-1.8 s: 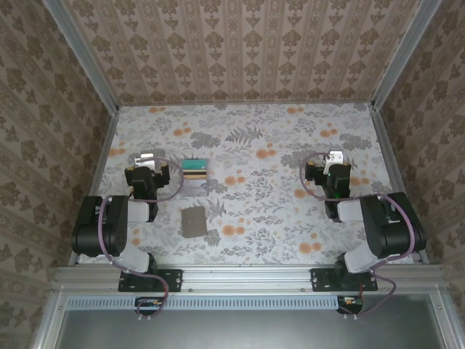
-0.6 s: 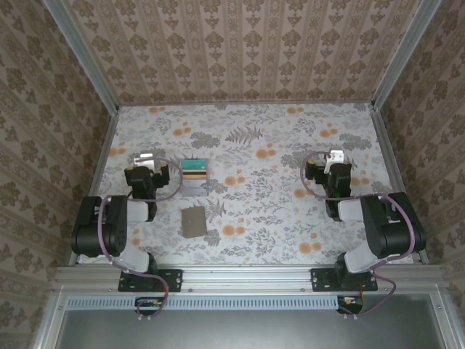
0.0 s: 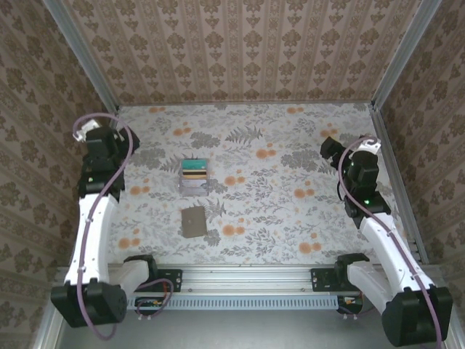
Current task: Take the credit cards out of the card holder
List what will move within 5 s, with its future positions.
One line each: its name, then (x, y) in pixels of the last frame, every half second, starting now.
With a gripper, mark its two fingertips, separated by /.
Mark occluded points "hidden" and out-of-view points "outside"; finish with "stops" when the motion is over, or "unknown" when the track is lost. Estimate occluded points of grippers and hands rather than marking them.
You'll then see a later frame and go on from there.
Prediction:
grey card holder: (194, 222) (194, 222) (194, 222) (194, 222) (194, 222) (205, 222) (235, 219) (238, 216) (231, 217) (224, 217) (220, 218)
robot's left gripper: (100, 152)/(125, 133) (157, 195)/(181, 190) (176, 223)/(192, 223) (183, 222)/(195, 223) (185, 222)/(193, 223) (192, 223)/(192, 223) (225, 214)/(225, 214) (229, 207)/(229, 207) (215, 210)/(215, 210) (191, 219)/(191, 219) (192, 220)/(192, 220)
robot's right gripper: (331, 139)/(355, 150) (284, 169)/(308, 172) (266, 187)/(291, 184) (265, 188)/(290, 186) (266, 190)/(291, 188) (261, 196)/(286, 194) (248, 211)/(269, 210) (243, 216)/(265, 214) (245, 218)/(262, 217) (239, 222)/(248, 221) (240, 222)/(241, 222)

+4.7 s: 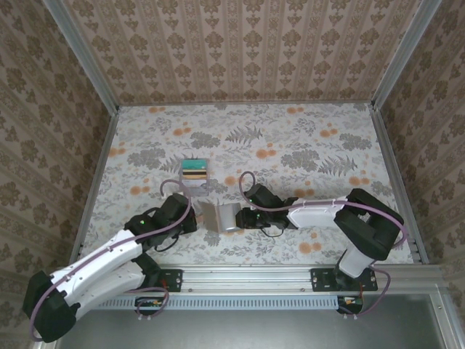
robot's left gripper: (192, 220)/(192, 220) (190, 220)/(190, 220) (189, 221)/(189, 221) (193, 224)/(193, 224) (188, 224)/(197, 222) (201, 218)/(212, 217) (202, 224)/(211, 223) (205, 226)/(213, 224) (210, 225)/(221, 224) (219, 220)/(233, 219) (197, 216)/(208, 214)
robot's right gripper: (237, 222)/(244, 222) (240, 218)/(240, 218) (239, 212)/(239, 212) (228, 214)/(228, 214) (248, 221)/(248, 221) (248, 224)/(248, 224) (247, 224)/(248, 224) (247, 224)/(247, 224) (247, 224)/(248, 224) (245, 225)/(252, 224) (247, 216)/(258, 215)

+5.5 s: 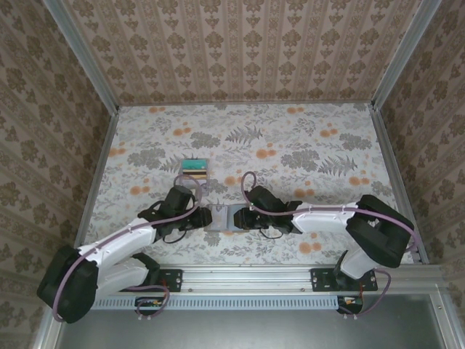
white credit card: (219, 217) (222, 217) (222, 217) (223, 217) (224, 217) (226, 217) (227, 217) (226, 217) (227, 217) (228, 217) (232, 217)
robot's left gripper: (203, 219)/(210, 217) (212, 227)/(218, 226) (205, 222)/(210, 220) (206, 224)/(211, 223) (209, 223)/(211, 223) (209, 223)/(209, 223) stops

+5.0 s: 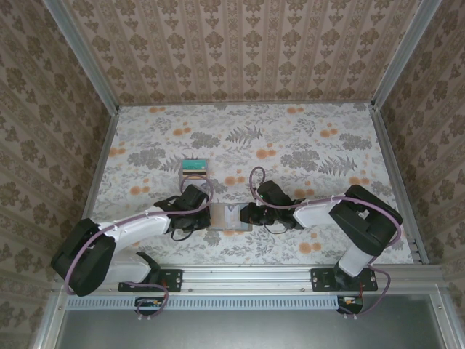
white credit card: (232, 217) (230, 217) (232, 217) (240, 213) (238, 190) (220, 188) (202, 186) (194, 185) stops
robot's left gripper: (206, 222)/(206, 222) (206, 222)/(206, 222) (206, 222)/(206, 222) (206, 222)/(206, 222) (195, 218)/(206, 216) (161, 214)/(185, 206) (145, 218)/(170, 207) stops
robot's right gripper: (240, 217)/(242, 218) (235, 217)/(238, 218) (240, 217)/(240, 217) (246, 214)/(246, 214) (245, 193)/(246, 193) (226, 177)/(226, 177) (203, 173)/(203, 173) (200, 180)/(200, 179) (197, 177)/(197, 177) (198, 181)/(198, 180) (199, 182)/(199, 177)

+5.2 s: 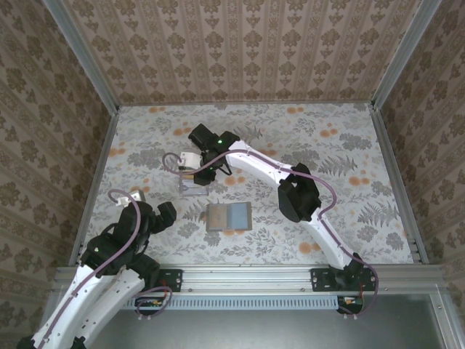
robot's left gripper: (143, 218)/(168, 207) (163, 212)/(180, 206) (195, 212)/(208, 211) (208, 213)/(216, 212) (210, 214)/(218, 213) (209, 216)/(216, 215) (212, 217)/(220, 216) (214, 217)/(225, 216) (212, 216)/(231, 214) (218, 216)/(237, 216) (230, 213)/(247, 213)
robot's right gripper: (198, 181)/(199, 174) (208, 174)/(212, 168) (240, 209)/(245, 207) (243, 215)/(248, 213) (243, 214)/(248, 213) (243, 215)/(248, 213) (243, 215)/(248, 213) (243, 215)/(248, 214) (242, 215)/(247, 213) (242, 215)/(247, 213) (252, 209)/(258, 208)

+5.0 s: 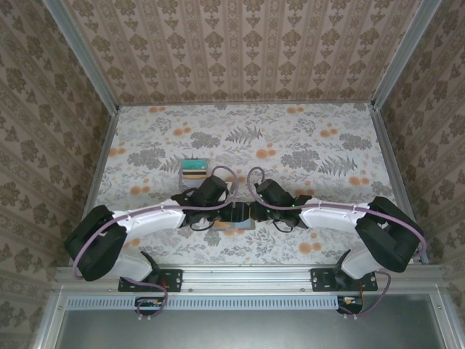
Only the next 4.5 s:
robot's left gripper: (230, 213)/(247, 213) (238, 210)/(253, 211) (210, 208)/(217, 207) (211, 216)/(216, 215) (213, 218)/(217, 217) (213, 218)/(217, 217) (212, 218)/(216, 217) (212, 217)/(213, 217) stops
robot's right gripper: (252, 209)/(258, 208) (257, 208)/(263, 207) (239, 208)/(244, 208) (230, 218)/(233, 218) stops

